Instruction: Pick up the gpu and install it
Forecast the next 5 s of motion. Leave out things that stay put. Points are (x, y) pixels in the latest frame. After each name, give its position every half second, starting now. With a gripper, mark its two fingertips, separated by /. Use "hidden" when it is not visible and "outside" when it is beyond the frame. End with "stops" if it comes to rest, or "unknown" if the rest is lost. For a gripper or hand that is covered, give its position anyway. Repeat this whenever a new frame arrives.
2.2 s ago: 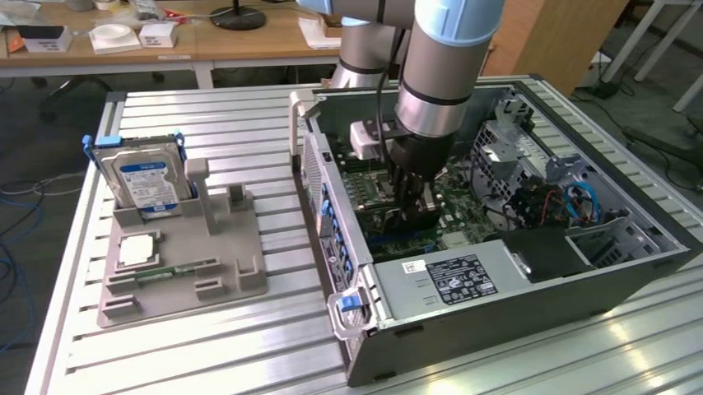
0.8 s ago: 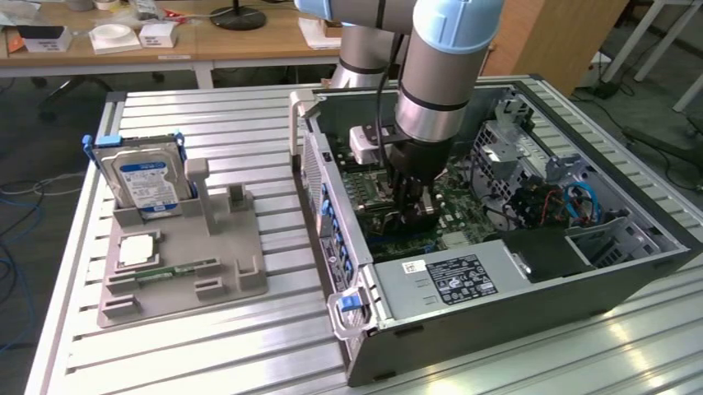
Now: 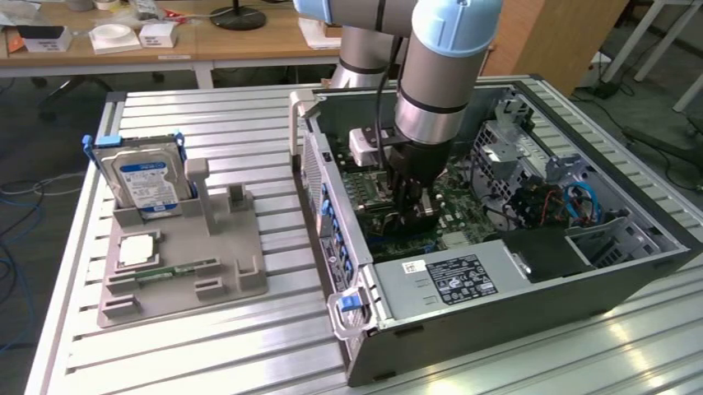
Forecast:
gripper: (397, 222)/(401, 230) (397, 222)/(401, 230) (397, 222)/(401, 230) (397, 222)/(401, 230) (397, 218)/(402, 230) (398, 213)/(404, 226) (401, 207)/(406, 219) (402, 205)/(407, 215) stops

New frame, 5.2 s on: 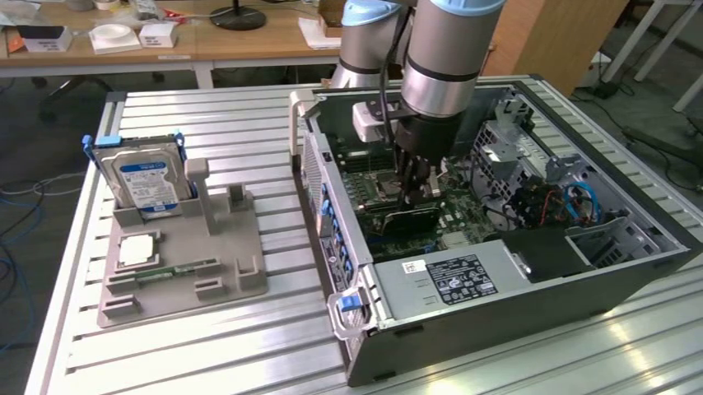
gripper: (405, 210)/(405, 210) (401, 210)/(401, 210) (390, 213)/(390, 213) (389, 213)/(389, 213) (387, 213)/(387, 213) (378, 214)/(378, 214) (378, 208)/(378, 209) (378, 202)/(378, 202) stops

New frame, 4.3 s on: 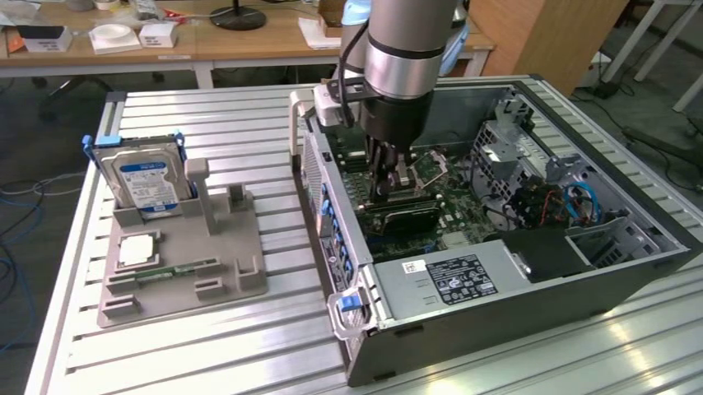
gripper: (378, 202)/(378, 202) (378, 199)/(378, 199) (375, 198)/(375, 198) (365, 198)/(365, 198) (361, 194)/(361, 194) (354, 196)/(354, 196) (351, 197)/(351, 197) (350, 198)/(351, 198) (350, 199)/(350, 200) (350, 200)/(350, 200) (353, 195)/(353, 195)

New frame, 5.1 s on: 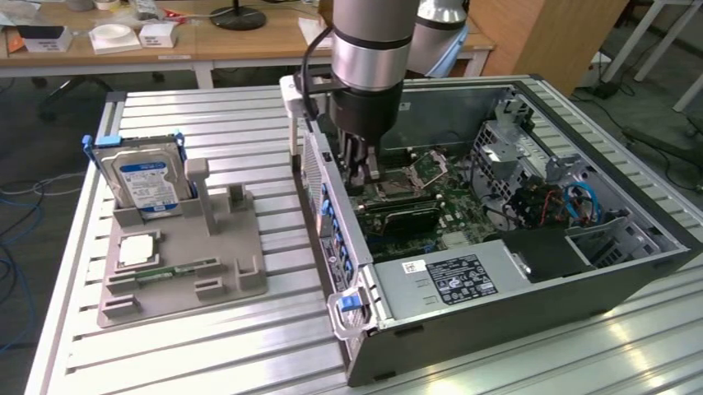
gripper: (354, 195)/(354, 195) (357, 200)/(357, 200) (358, 203)/(358, 203) (359, 203)/(359, 203) (360, 203)/(360, 203) (360, 203)/(360, 203) (359, 205)/(359, 205) (355, 206)/(355, 206) (351, 206)/(351, 207) stops

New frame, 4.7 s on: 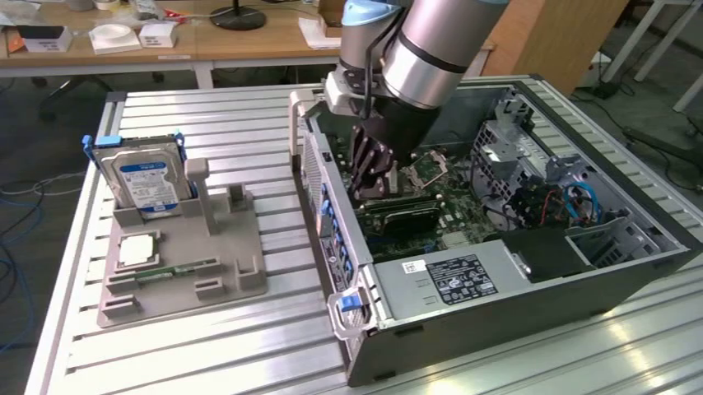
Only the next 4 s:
gripper: (350, 208)/(350, 208) (350, 212)/(350, 212) (353, 211)/(353, 211) (359, 210)/(359, 210) (360, 210)/(361, 210) (365, 211)/(365, 211) (371, 211)/(371, 211) (377, 210)/(377, 210) (382, 210)/(382, 210)

